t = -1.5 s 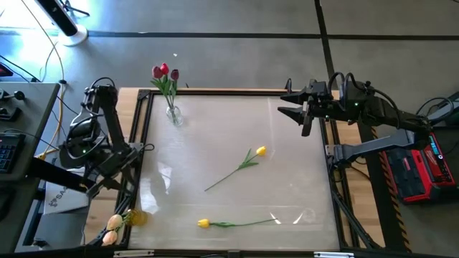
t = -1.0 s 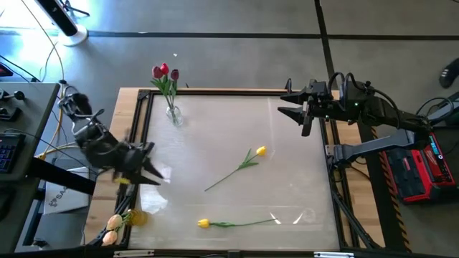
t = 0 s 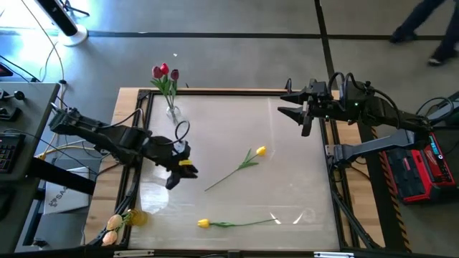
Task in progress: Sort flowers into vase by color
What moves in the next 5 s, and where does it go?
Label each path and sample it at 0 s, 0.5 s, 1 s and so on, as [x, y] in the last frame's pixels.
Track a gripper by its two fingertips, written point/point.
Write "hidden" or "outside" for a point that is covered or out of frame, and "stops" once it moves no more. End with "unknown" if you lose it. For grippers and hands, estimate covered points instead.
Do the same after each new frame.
robot's left gripper: [197, 172]/[197, 176] [194, 173]/[194, 176] [177, 177]/[177, 181] [170, 177]/[169, 181] [166, 176]/[165, 179] [168, 173]/[167, 177] [172, 171]/[171, 175] [174, 171]/[174, 174] stops
robot's right gripper: [278, 107]/[280, 98] [278, 101]/[280, 91] [235, 130]/[236, 123] [208, 147]/[204, 138] [196, 138]/[197, 132] [214, 145]/[221, 145] [238, 153]/[243, 146] [246, 163]/[248, 154] [251, 167]/[252, 158] [251, 165]/[251, 157] [257, 160]/[256, 152]

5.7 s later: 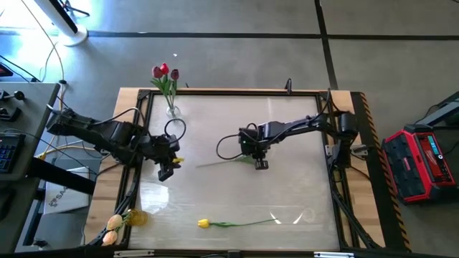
yellow tulip: [241, 159] [245, 164] [249, 169] [250, 171] [251, 170] [251, 171] [242, 166] [234, 160] [224, 153] [217, 145] [209, 138]
robot's left gripper: [179, 163]/[180, 166] [181, 159]/[181, 163] [194, 154]/[194, 158] [205, 150]/[204, 159] [230, 158]/[230, 169] [236, 166]/[235, 174] [235, 174]/[235, 174] [231, 175]/[231, 175] [221, 165]/[221, 165] [212, 155]/[212, 155] [208, 151]/[208, 151]
robot's right gripper: [254, 157]/[254, 157] [263, 156]/[263, 156] [253, 164]/[253, 164] [254, 175]/[254, 175] [256, 172]/[256, 172] [257, 175]/[257, 175] [251, 177]/[251, 177] [247, 161]/[249, 160] [256, 146]/[257, 139] [284, 118]/[285, 111] [303, 110]/[305, 106]

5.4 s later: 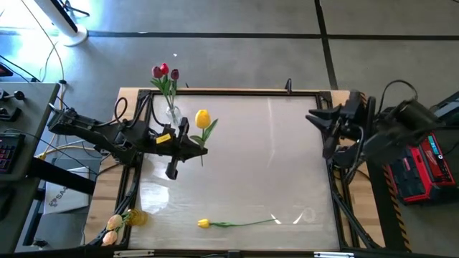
robot's right gripper: [307, 115]/[309, 112] [306, 126]/[308, 123] [310, 121]/[311, 120] [320, 129]/[320, 129] [317, 133]/[317, 133] [317, 135]/[317, 135] [317, 135]/[317, 135] [317, 135]/[317, 135] [320, 128]/[320, 128] stops

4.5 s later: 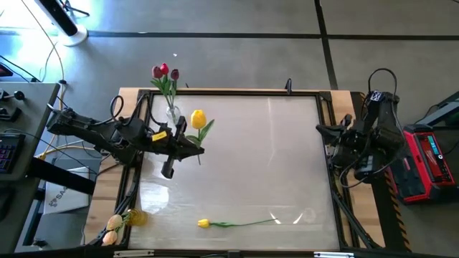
yellow tulip: [199, 132] [200, 127] [201, 124] [201, 121] [200, 119] [200, 119] [198, 116] [181, 105] [170, 103] stops
robot's left gripper: [204, 151]/[204, 151] [206, 144]/[206, 144] [206, 143]/[206, 143] [207, 138]/[207, 138] [207, 138]/[207, 138] [207, 138]/[207, 138] [206, 137]/[206, 137] [186, 122]/[186, 122] [177, 122]/[177, 122] stops
robot's right gripper: [317, 127]/[317, 127] [316, 128]/[316, 128] [334, 104]/[334, 104] [332, 111]/[332, 111] [302, 103]/[302, 103] [296, 96]/[296, 95] [287, 106]/[289, 98] [288, 102]/[289, 94] stops

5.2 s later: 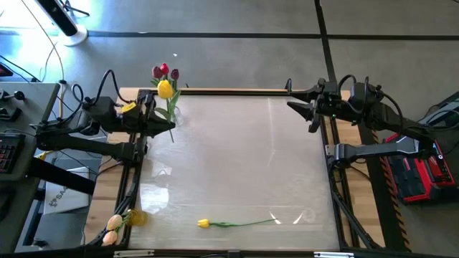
yellow tulip: [169, 106] [167, 114] [155, 113] [143, 120] [146, 153] [144, 175] [134, 192] [113, 203] [110, 211] [118, 215] [127, 216]
robot's left gripper: [176, 125]/[176, 125] [175, 132]/[175, 132] [167, 130]/[167, 130] [156, 130]/[156, 130] [162, 166]/[162, 166] [158, 193]/[158, 193] [141, 202]/[141, 202] [113, 214]/[113, 214] [116, 219]/[116, 219] [121, 220]/[120, 221] [122, 221]/[120, 222]

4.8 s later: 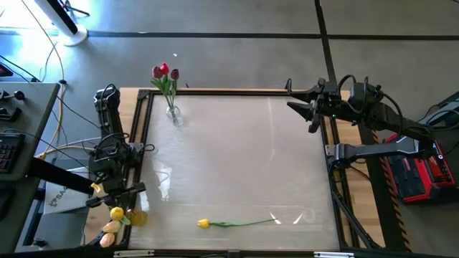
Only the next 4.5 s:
yellow tulip: [123, 216] [132, 215] [135, 213] [134, 212] [133, 212] [124, 222] [119, 230] stops
robot's left gripper: [124, 221]/[122, 221] [131, 218]/[128, 219] [136, 214]/[132, 217] [135, 215]/[125, 220] [136, 216]/[123, 222] [135, 216]/[121, 222] [138, 211]/[125, 218] [134, 209]/[121, 215] [138, 210]/[125, 216] [136, 212]/[123, 218]

